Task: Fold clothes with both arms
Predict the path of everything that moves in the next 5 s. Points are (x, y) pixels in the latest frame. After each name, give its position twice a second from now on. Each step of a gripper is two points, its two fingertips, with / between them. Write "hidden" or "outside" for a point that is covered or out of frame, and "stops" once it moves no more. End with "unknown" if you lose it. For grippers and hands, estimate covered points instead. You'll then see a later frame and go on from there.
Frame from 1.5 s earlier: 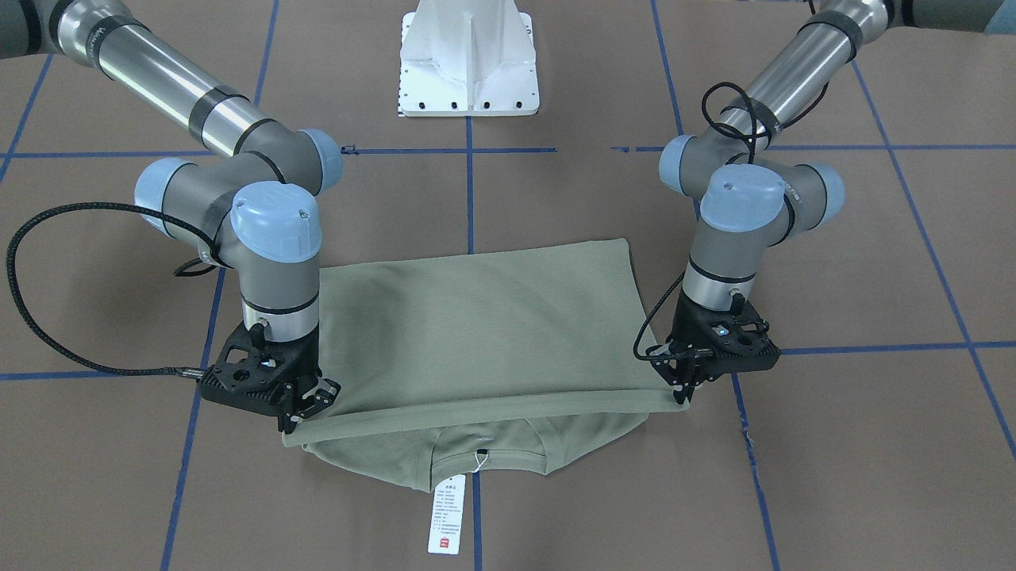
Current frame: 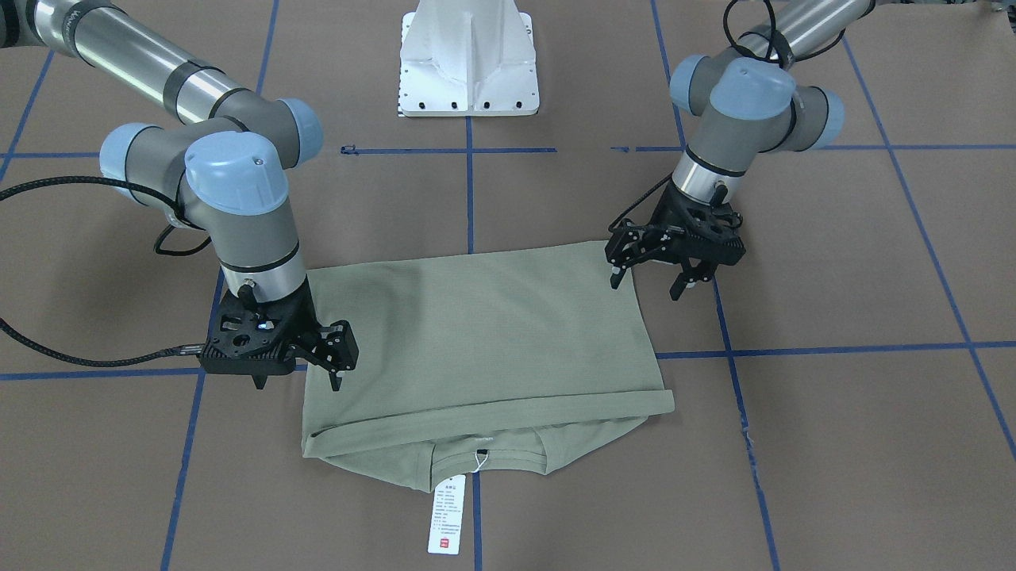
olive green t-shirt: (481, 360) (481, 360) (481, 360) (481, 360) (481, 360) (481, 360) (490, 363) (502, 366) (543, 389) (588, 414) (592, 416)
robot's left gripper: (672, 301)/(617, 290) (638, 254)/(599, 249) (639, 252)/(613, 250) (635, 254)/(612, 252) (631, 254)/(608, 252) (620, 250)/(601, 249) (615, 249)/(614, 249) (663, 283)/(662, 283) (763, 376)/(762, 376) (789, 471)/(788, 471) (819, 465)/(783, 460)
robot's right gripper: (336, 387)/(268, 385) (336, 380)/(268, 379) (336, 380)/(267, 379) (336, 380)/(267, 379) (335, 380)/(266, 379) (335, 380)/(266, 379) (336, 379)/(268, 377) (338, 378)/(270, 376) (339, 377)/(271, 376) (344, 368)/(277, 367) (398, 346)/(337, 341)

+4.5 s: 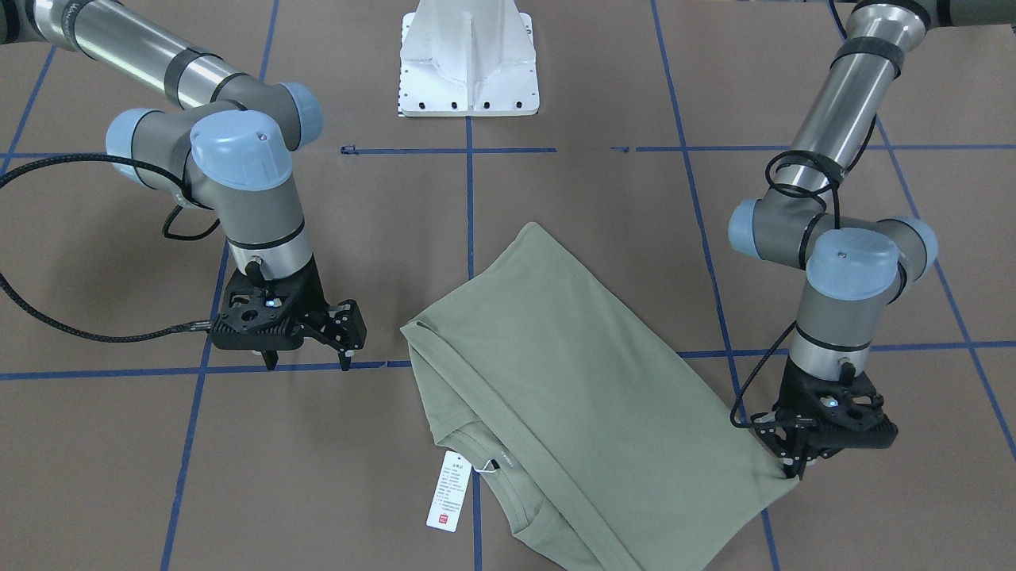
olive green t-shirt: (591, 416) (592, 416) (594, 417) (595, 417) (595, 417) (595, 417) (595, 417) (595, 417) (593, 415) (565, 392) (514, 349)
robot's left gripper: (792, 473)/(791, 473) (819, 463)/(781, 458) (811, 425)/(747, 414) (784, 414)/(724, 402) stops
robot's right gripper: (346, 366)/(279, 365) (401, 345)/(341, 339) (439, 370)/(397, 358) (446, 381)/(407, 371) (444, 379)/(410, 370) (445, 376)/(412, 368) (443, 376)/(415, 369) (439, 375)/(422, 371) (433, 369)/(432, 369) (402, 313)/(401, 313) (380, 225)/(379, 225)

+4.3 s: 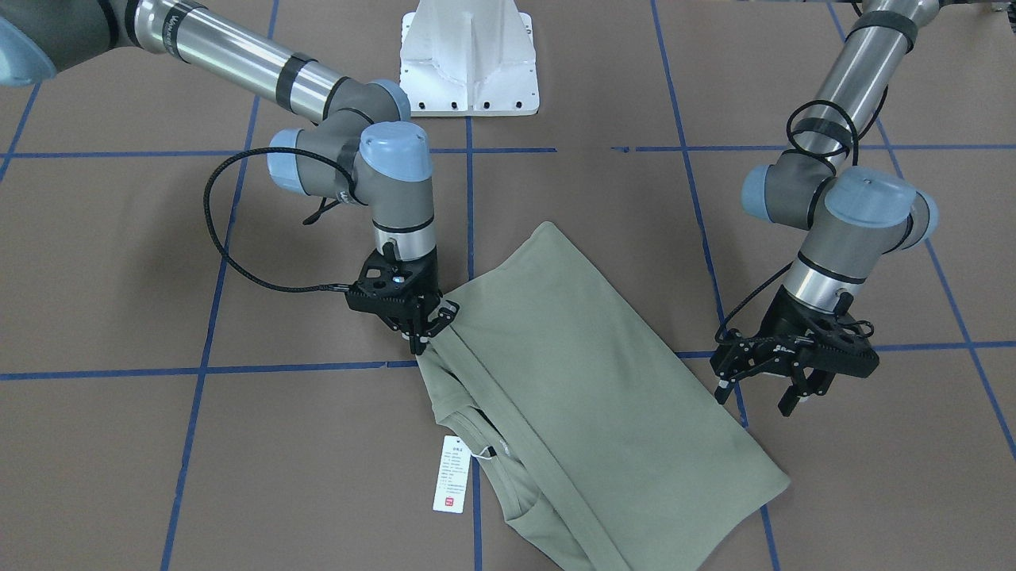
olive green t-shirt: (591, 412) (539, 370) (488, 328) (462, 306) (459, 302) stops
robot's left gripper: (779, 412)/(720, 400) (778, 412)/(719, 400) (777, 412)/(718, 400) (774, 411)/(715, 398) (769, 409)/(710, 396) (764, 407)/(706, 394) (756, 404)/(698, 391) stops
robot's right gripper: (420, 352)/(419, 352) (388, 265)/(387, 265) (371, 201)/(370, 201) (370, 174)/(369, 174) (395, 167)/(371, 167) (423, 155)/(371, 159) (418, 147)/(381, 151) (413, 150)/(384, 153) (405, 154)/(388, 155) (400, 156)/(391, 156) (397, 157)/(391, 157)

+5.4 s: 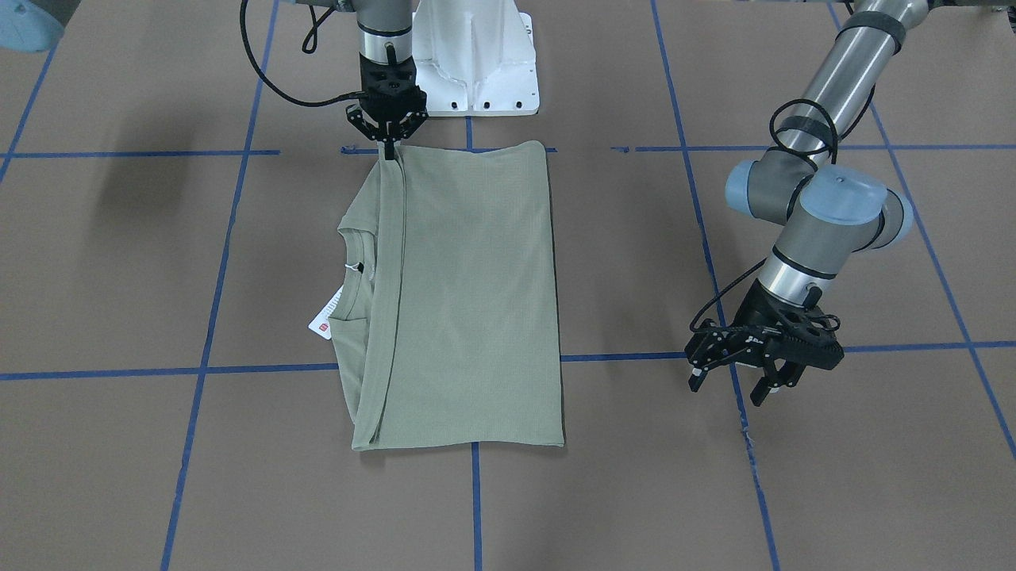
robot's left gripper: (751, 402)/(694, 388) (747, 400)/(690, 386) (744, 399)/(687, 385) (740, 397)/(683, 383) (734, 395)/(679, 382) (733, 394)/(677, 380) (731, 394)/(676, 379) stops
robot's right gripper: (389, 158)/(389, 158) (366, 159)/(366, 159) (358, 150)/(358, 150) (355, 145)/(355, 145) (377, 154)/(343, 152) (401, 183)/(348, 186) (400, 206)/(348, 210) (385, 213)/(332, 215) (352, 228)/(297, 227) (328, 244)/(270, 241) (372, 264)/(312, 262)

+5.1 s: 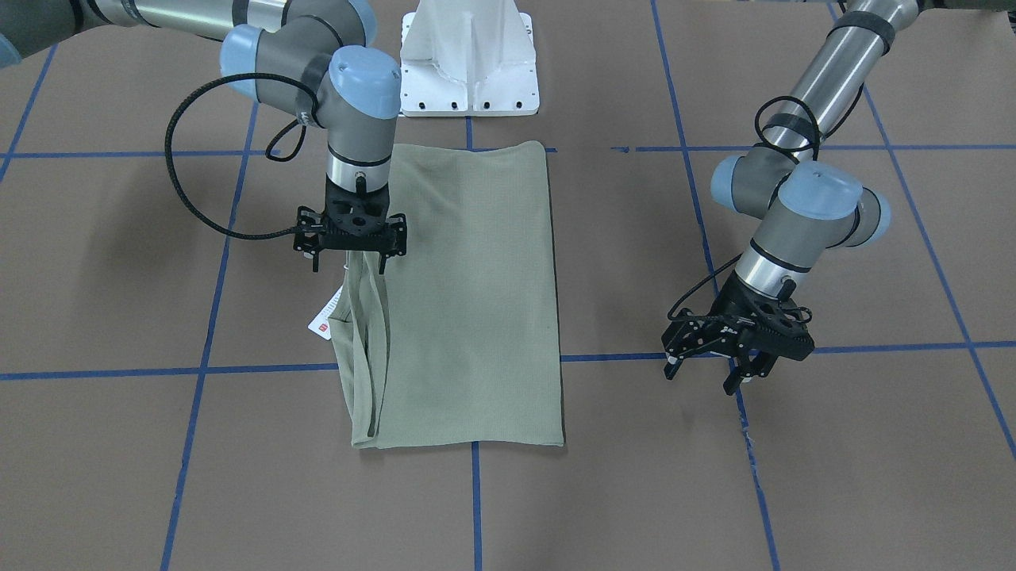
robot's left gripper: (724, 391)/(669, 376) (721, 389)/(666, 374) (719, 389)/(665, 374) (713, 387)/(658, 371) (673, 346)/(619, 328) (596, 220)/(544, 202) (561, 164)/(522, 156) (552, 160)/(529, 160) stops
robot's right gripper: (378, 271)/(318, 269) (383, 301)/(326, 300) (350, 316)/(292, 315) (313, 331)/(251, 329) (348, 303)/(285, 308) (358, 237)/(305, 238) (383, 183)/(342, 181) (382, 173)/(342, 171) stops

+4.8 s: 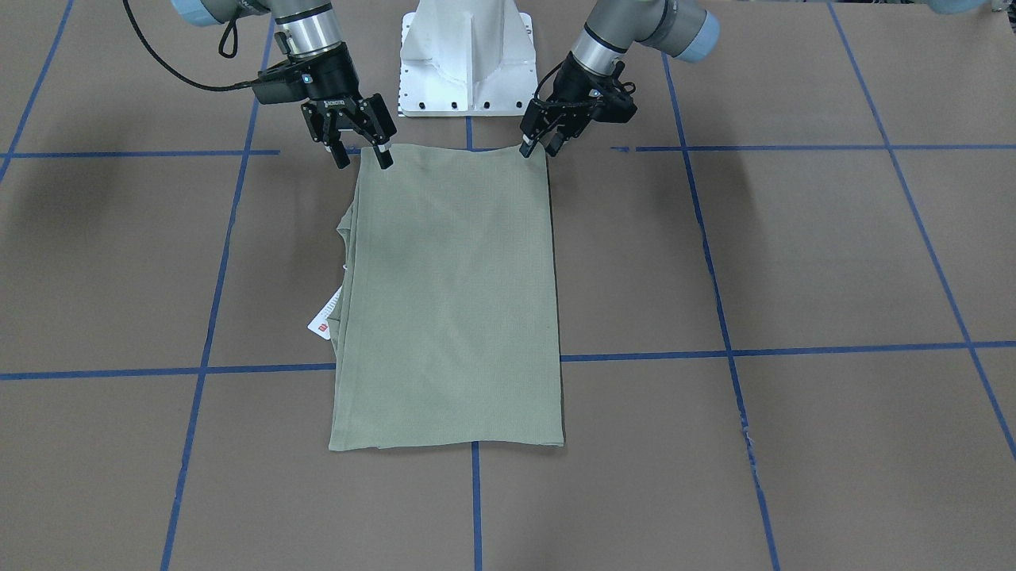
robot's left gripper: (549, 155)/(524, 156) (549, 159)/(525, 159) (545, 160)/(525, 161) (542, 159)/(523, 160) (527, 158)/(524, 158) stops
robot's right gripper: (387, 169)/(347, 168) (388, 168)/(348, 168) (389, 168)/(349, 167) (390, 169)/(351, 168) (390, 173)/(358, 169) (403, 165)/(371, 158) (409, 167)/(377, 157) (407, 165)/(381, 155) (408, 165)/(380, 155) (408, 167)/(383, 157) (401, 165)/(399, 164)

